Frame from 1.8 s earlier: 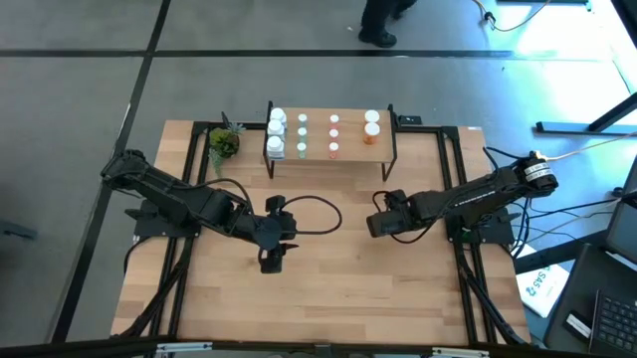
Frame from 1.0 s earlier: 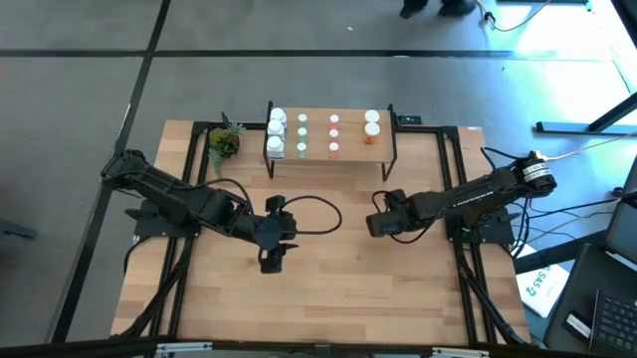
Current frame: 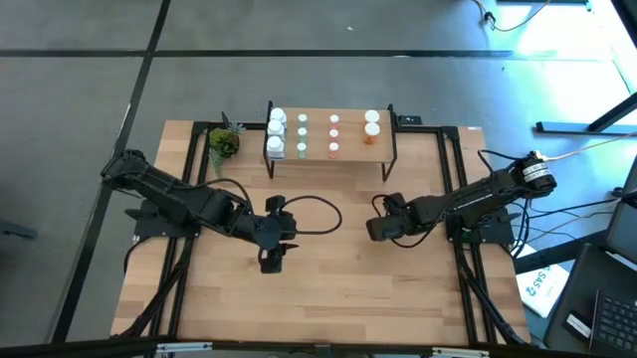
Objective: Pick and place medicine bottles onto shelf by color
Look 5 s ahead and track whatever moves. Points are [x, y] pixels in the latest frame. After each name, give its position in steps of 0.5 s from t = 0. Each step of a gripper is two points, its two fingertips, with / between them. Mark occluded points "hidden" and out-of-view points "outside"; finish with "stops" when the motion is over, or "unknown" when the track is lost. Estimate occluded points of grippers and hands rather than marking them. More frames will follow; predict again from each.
robot's left gripper: [298, 234]/[298, 246] [298, 234]/[298, 246] [298, 234]/[298, 246] [298, 234]/[298, 246] [299, 223]/[301, 234] [300, 217]/[303, 228] stops
robot's right gripper: [378, 226]/[397, 220] [381, 224]/[394, 219] [381, 224]/[392, 219] [373, 224]/[382, 215] [374, 205]/[381, 193] [372, 169]/[380, 158] [365, 162]/[373, 151] [364, 157]/[372, 146] [366, 154]/[374, 144] stops

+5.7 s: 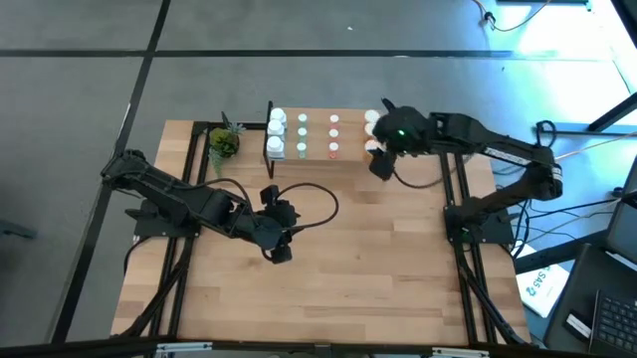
robot's left gripper: [300, 217]/[302, 229] [303, 217]/[306, 228] [278, 217]/[278, 218] [248, 224]/[249, 224] [235, 240]/[235, 240] [231, 241]/[231, 241] [225, 258]/[225, 258] [236, 252]/[236, 252] [241, 247]/[241, 247] [244, 242]/[244, 242] [245, 241]/[245, 241]
robot's right gripper: [368, 151]/[376, 136] [383, 180]/[384, 175] [412, 196]/[412, 195] [418, 216]/[418, 216] [417, 231]/[417, 231] [419, 234]/[419, 234] [419, 246]/[419, 246] [420, 248]/[420, 248] [418, 246]/[418, 246] [411, 248]/[411, 248] [410, 249]/[410, 249]

